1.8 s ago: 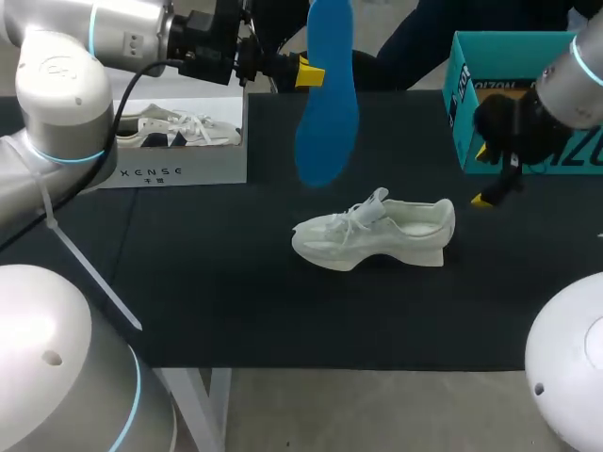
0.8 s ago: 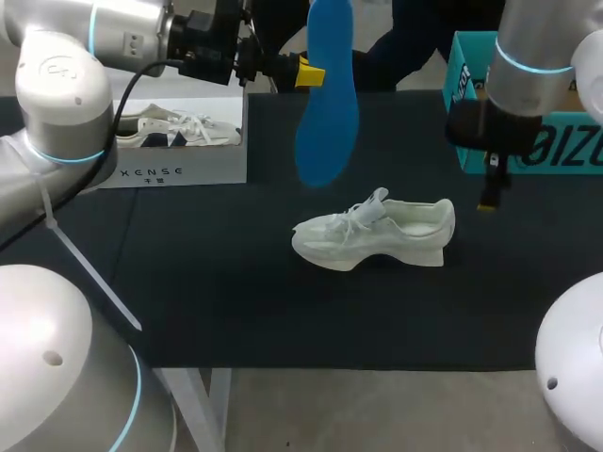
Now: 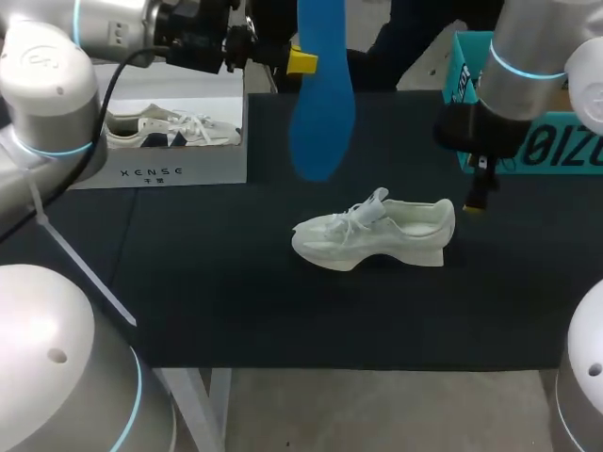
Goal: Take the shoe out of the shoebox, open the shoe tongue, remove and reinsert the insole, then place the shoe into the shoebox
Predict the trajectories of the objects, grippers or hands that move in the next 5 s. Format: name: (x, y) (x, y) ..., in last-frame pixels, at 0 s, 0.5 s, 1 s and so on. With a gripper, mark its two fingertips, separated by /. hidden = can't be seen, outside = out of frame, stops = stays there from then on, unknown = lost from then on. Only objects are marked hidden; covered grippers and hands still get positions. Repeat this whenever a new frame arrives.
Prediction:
white sneaker: (375, 234) (375, 234) (375, 234) (374, 234) (382, 231) (406, 218) (417, 214) (441, 218) (451, 210) (450, 211) (432, 224)
robot's right gripper: (471, 210)/(474, 170) (442, 212)/(445, 175) (422, 225)/(424, 191) (418, 229)/(418, 213) (422, 212)/(422, 210) (449, 193)/(449, 191) (463, 195)/(463, 193) (493, 225)/(495, 224) (498, 225)/(500, 224) (485, 236)/(488, 236) (459, 246)/(462, 247)

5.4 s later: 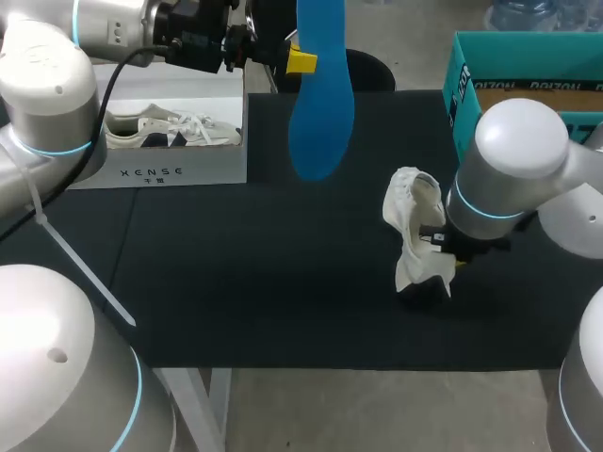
blue and black insole: (321, 80) (321, 80) (321, 80) (321, 80) (321, 80) (321, 80) (321, 80) (321, 80) (333, 83) (375, 115) (384, 164)
robot's left gripper: (314, 63)/(314, 64) (314, 63)/(314, 64) (314, 63)/(314, 64) (314, 63)/(314, 64) (314, 63)/(314, 64) (314, 63)/(314, 64) (314, 63)/(314, 64) (314, 63)/(314, 64) (322, 65)/(322, 66) (377, 107)/(377, 110) (377, 168)/(377, 171)
robot's right gripper: (450, 260)/(453, 261) (437, 257)/(454, 261) (439, 228)/(485, 240) (471, 214)/(510, 232) (497, 202)/(517, 233) (493, 186)/(489, 229) (451, 179)/(447, 224) (442, 172)/(436, 215) stops

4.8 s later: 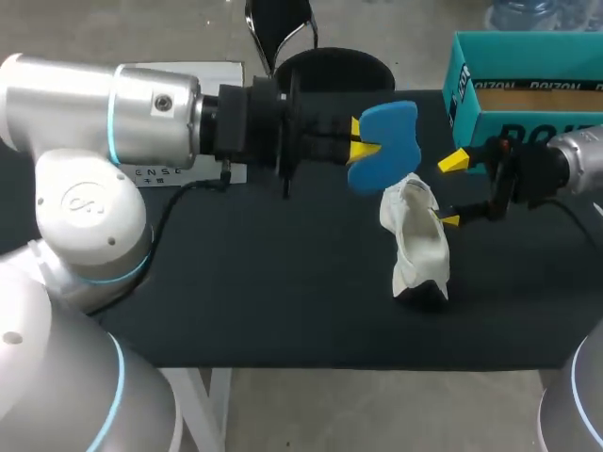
blue and black insole: (385, 147) (383, 190) (379, 195) (379, 197) (376, 205) (368, 239) (369, 254) (392, 242) (421, 223) (436, 209) (432, 202)
robot's left gripper: (378, 144)/(378, 147) (373, 187)/(373, 190) (369, 192)/(369, 195) (368, 194)/(369, 197) (368, 201)/(368, 203) (354, 247)/(354, 249) (353, 262)/(353, 264) (391, 245)/(391, 247) (424, 229)/(424, 230) (439, 202)/(439, 204) (447, 192)/(446, 194)

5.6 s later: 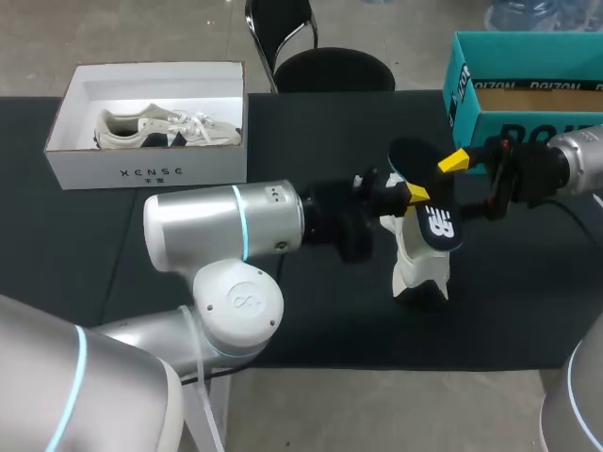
blue and black insole: (427, 193) (432, 199) stops
robot's left gripper: (426, 197)/(426, 198) (435, 203)/(434, 204) (431, 200)/(429, 206) (388, 181)/(378, 221) (322, 155)/(301, 198) (275, 138)/(244, 176) (295, 150)/(255, 185) (347, 115)/(300, 143) (382, 112)/(331, 136) (405, 113)/(351, 135) (415, 105)/(361, 128)
robot's right gripper: (441, 171)/(436, 214) (439, 187)/(438, 199) (437, 191)/(437, 194) stops

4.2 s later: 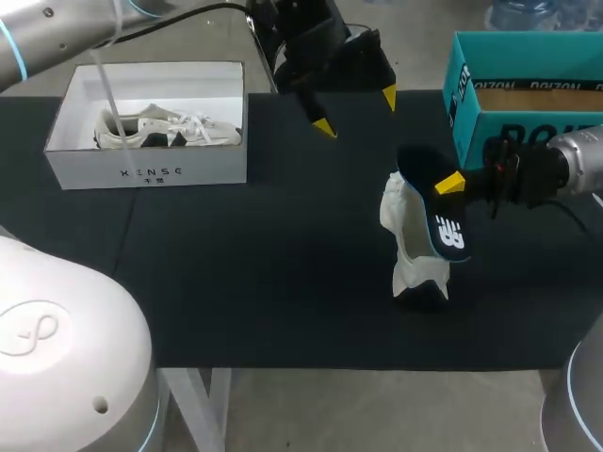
robot's left gripper: (390, 109)/(338, 133) (415, 108)/(361, 130) (414, 105)/(361, 128) (388, 98)/(340, 129) (368, 132)/(337, 174) (393, 145)/(380, 194) (425, 157)/(419, 209) (434, 167)/(430, 202) (429, 175)/(427, 194) (425, 185)/(424, 187) (426, 186)/(425, 189)

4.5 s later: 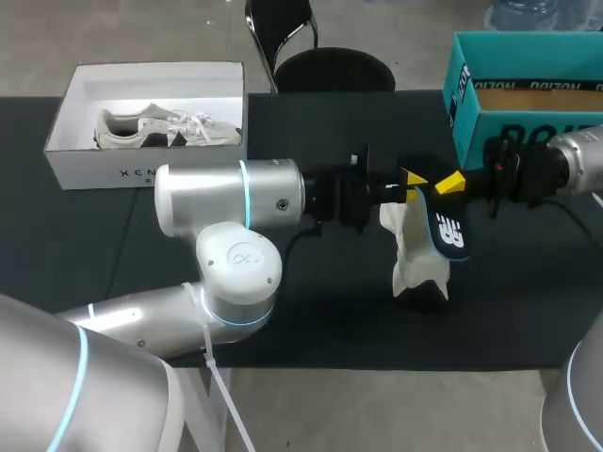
blue and black insole: (436, 204) (437, 203) (439, 201) (440, 200) (443, 196) (444, 230) (442, 254) (435, 251) (428, 247) (426, 243) (425, 239)
robot's left gripper: (425, 185)/(424, 187) (426, 186)/(425, 189) (425, 181)/(425, 184) (427, 184)/(427, 187) (432, 178)/(431, 181) (436, 205)/(435, 208) (429, 245)/(428, 248) (424, 237)/(423, 239) (417, 239)/(416, 241) (419, 235)/(419, 237) (418, 227)/(418, 229)
robot's right gripper: (438, 192)/(438, 194) (444, 184)/(442, 198) (560, 183)/(551, 218) outside outside outside stops

